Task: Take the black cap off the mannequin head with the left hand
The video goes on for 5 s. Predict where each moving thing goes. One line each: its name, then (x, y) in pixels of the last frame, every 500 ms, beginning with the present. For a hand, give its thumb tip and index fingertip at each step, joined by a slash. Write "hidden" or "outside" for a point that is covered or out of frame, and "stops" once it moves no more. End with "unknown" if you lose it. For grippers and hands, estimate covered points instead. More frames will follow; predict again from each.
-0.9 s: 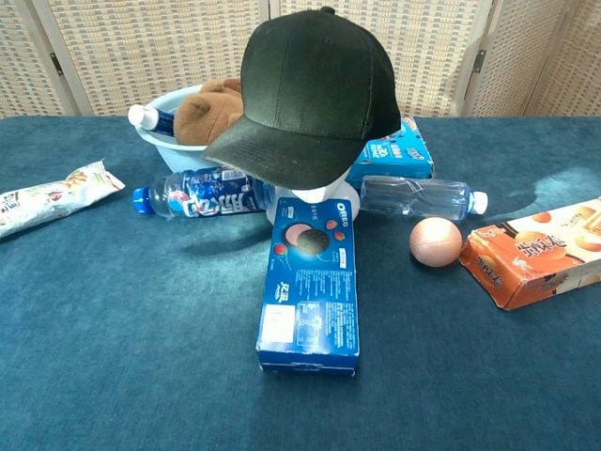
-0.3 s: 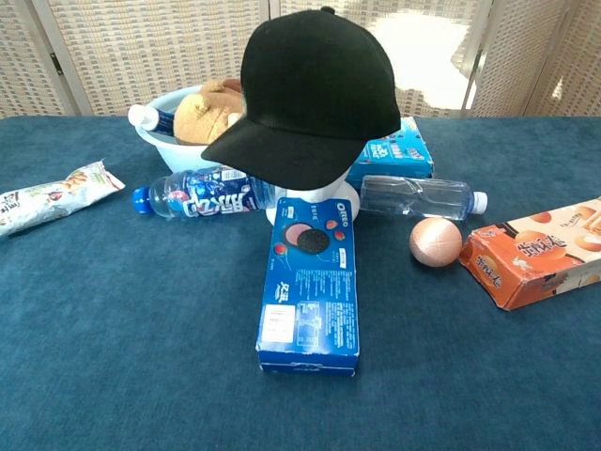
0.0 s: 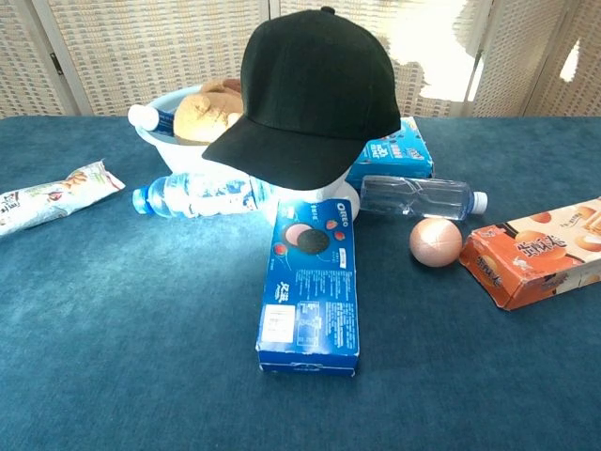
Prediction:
black baseball cap: (308, 101) (308, 101) (308, 101) (308, 101) (308, 101) (308, 101) (308, 90) (307, 71) (303, 56) (285, 42) (225, 20)
five-fingered robot hand: outside (49, 248)/(113, 140) (146, 224)/(186, 142) (202, 209)/(233, 142) (246, 195)/(270, 136) (275, 191)/(291, 140) (271, 167)/(286, 133) (259, 130)/(266, 108) (259, 71)/(257, 49) (251, 17)/(244, 8) outside

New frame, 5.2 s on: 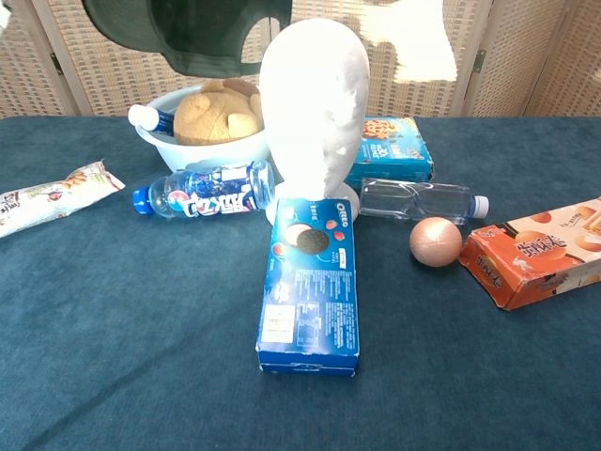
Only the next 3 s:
black baseball cap: (193, 9) (102, 32) (64, 85) (79, 142) (120, 168) (135, 191) (140, 207)
five-fingered robot hand: outside outside outside outside (64, 219)/(79, 199) (82, 253)/(129, 206) (60, 281)/(140, 205)

